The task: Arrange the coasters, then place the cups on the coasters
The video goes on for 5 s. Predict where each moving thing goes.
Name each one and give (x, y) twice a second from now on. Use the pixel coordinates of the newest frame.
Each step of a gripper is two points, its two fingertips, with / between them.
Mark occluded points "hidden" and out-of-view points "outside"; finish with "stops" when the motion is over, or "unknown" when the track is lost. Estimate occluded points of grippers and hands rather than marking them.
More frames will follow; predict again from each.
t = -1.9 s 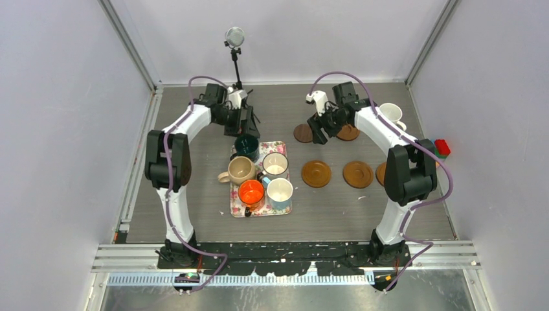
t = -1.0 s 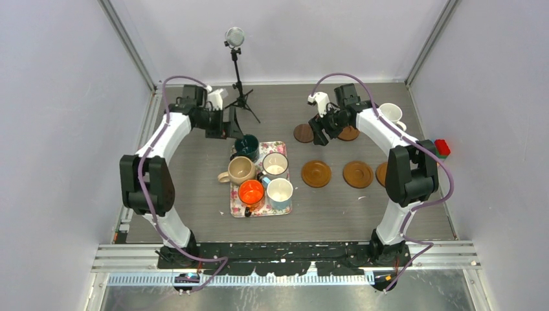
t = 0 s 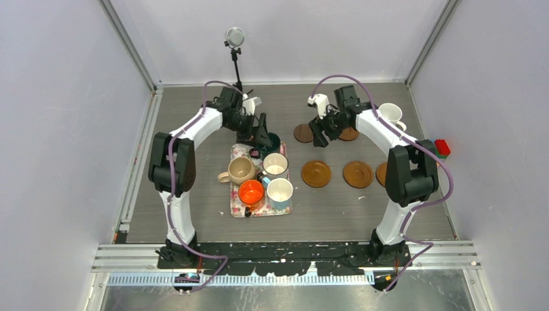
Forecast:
robot's left gripper: (257, 146)/(271, 145) (249, 142)/(261, 144) (237, 146)/(249, 153) (238, 151)/(249, 156) (243, 141)/(255, 145) (253, 136)/(262, 139) (267, 133)/(271, 137) (276, 134)/(279, 138) (280, 130)/(287, 139) (245, 124)/(256, 131) (238, 139)/(251, 146)
robot's right gripper: (315, 144)/(325, 134) (311, 144)/(320, 133) (308, 140)/(318, 131) (308, 140)/(318, 130) (309, 140)/(319, 131) (309, 139)/(318, 130) (310, 142)/(319, 133) (314, 146)/(322, 137) (315, 149)/(322, 138) (295, 150)/(296, 134) (288, 156)/(286, 141)

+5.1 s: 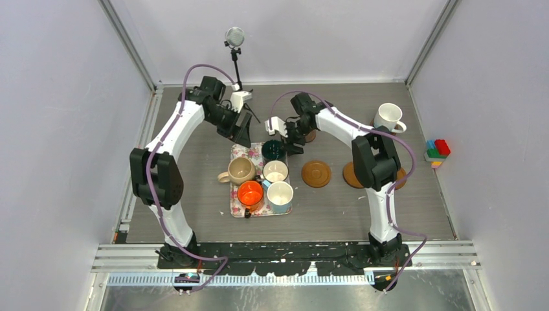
dark green mug: (274, 151) (268, 150) (268, 147) (268, 143) (290, 123) (339, 108) (346, 112) (347, 117) (348, 121) stops
robot's left gripper: (239, 139)/(251, 145) (236, 138)/(249, 143) (234, 138)/(247, 142) (234, 140)/(247, 143) (233, 140)/(248, 143) (233, 140)/(248, 142) (233, 140)/(248, 142) (232, 140)/(248, 143) (232, 140)/(248, 143) (232, 140)/(247, 143) (225, 148)/(240, 155)
robot's right gripper: (287, 155)/(285, 141) (284, 152)/(283, 148) (282, 152)/(282, 149) (282, 148)/(282, 145) (302, 129)/(303, 126) (344, 118)/(348, 117) (352, 122)/(355, 121) (354, 130)/(357, 128) (356, 131)/(359, 129) (353, 136)/(364, 128) (347, 128)/(360, 117)

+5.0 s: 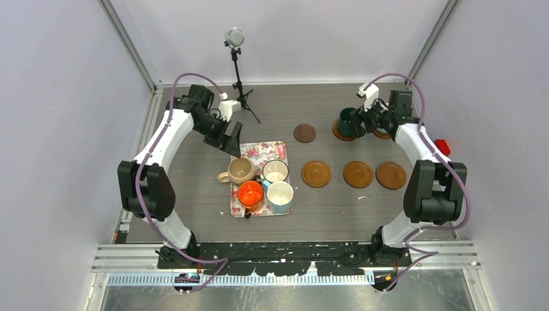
round tan mug: (239, 171) (239, 171) (241, 169) (246, 166) (251, 157) (257, 159) (256, 159) (256, 159) (256, 159) (257, 155) (260, 145)
robot's left gripper: (225, 149)/(240, 155) (233, 154)/(245, 168) (216, 166)/(229, 180) (216, 161)/(230, 174) (229, 136)/(244, 147) (252, 132)/(265, 144) (238, 126)/(254, 135) (224, 140)/(241, 147) (217, 142)/(234, 147) (216, 144)/(232, 147) (215, 148)/(232, 150)
robot's right gripper: (347, 128)/(360, 117) (318, 148)/(329, 136) (316, 155)/(327, 144) (316, 155)/(327, 144) (316, 154)/(327, 144) (315, 153)/(325, 143) (294, 144)/(299, 129) (278, 156)/(276, 139) (272, 161)/(267, 145) (270, 159)/(269, 156) (274, 153)/(275, 149)

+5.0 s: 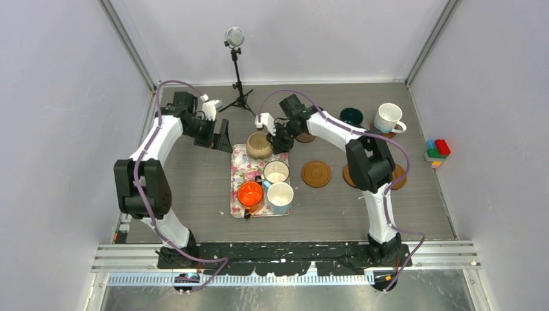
round tan mug: (260, 145) (282, 119) (297, 121) (304, 122) stops
robot's left gripper: (215, 147)/(232, 150) (214, 146)/(232, 149) (213, 146)/(231, 149) (213, 146)/(231, 149) (213, 147)/(231, 149) (213, 147)/(231, 149) (215, 152)/(232, 157) (240, 163)/(253, 175) (244, 166)/(258, 179) (243, 164)/(258, 176) (246, 151)/(262, 163)
robot's right gripper: (275, 152)/(275, 148) (296, 128)/(299, 125) (311, 133)/(314, 131) (314, 134)/(317, 131) (315, 136)/(318, 134) (311, 138)/(320, 129) (312, 135)/(323, 123) (308, 149)/(318, 136) (300, 169)/(309, 155) (296, 172)/(305, 159) (294, 174)/(303, 161)

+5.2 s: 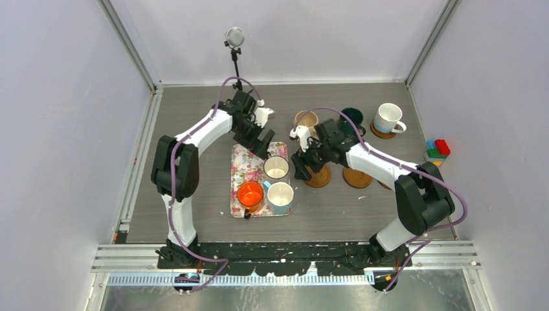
white mug with dark rim: (276, 169) (276, 168) (276, 168) (276, 168) (276, 168) (275, 169) (273, 170) (269, 170) (270, 167) (297, 163) (315, 161)
robot's left gripper: (250, 147)/(265, 158) (259, 141)/(274, 151) (262, 145)/(276, 155) (240, 147)/(256, 152) (240, 151)/(256, 155) (237, 152)/(253, 156) (235, 149)/(251, 153) (233, 149)/(249, 153) (230, 151)/(247, 154) (226, 146)/(244, 151) (226, 147)/(244, 152)
robot's right gripper: (296, 177)/(305, 164) (305, 174)/(313, 159) (303, 163)/(306, 145) (294, 165)/(287, 148) (289, 163)/(279, 147) (289, 166)/(278, 151) (290, 172)/(283, 161) (285, 173)/(283, 165) (286, 172)/(286, 169) (306, 165)/(307, 162) (331, 175)/(333, 173)

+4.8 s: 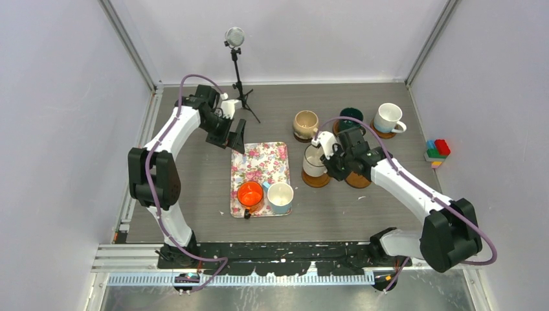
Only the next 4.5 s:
robot's left gripper: (226, 147)/(244, 152) (226, 149)/(244, 153) (226, 149)/(244, 153) (226, 149)/(244, 153) (223, 152)/(239, 160) (245, 162)/(255, 180) (261, 166)/(264, 184) (257, 163)/(262, 186) (237, 176)/(244, 201) (241, 180)/(246, 206)
robot's right gripper: (330, 174)/(332, 171) (330, 174)/(332, 172) (331, 181)/(333, 179) (328, 182)/(334, 176) (325, 184)/(338, 170) (316, 174)/(327, 159) (316, 175)/(328, 161) (314, 180)/(324, 167) (312, 177)/(322, 165) (312, 176)/(323, 163)

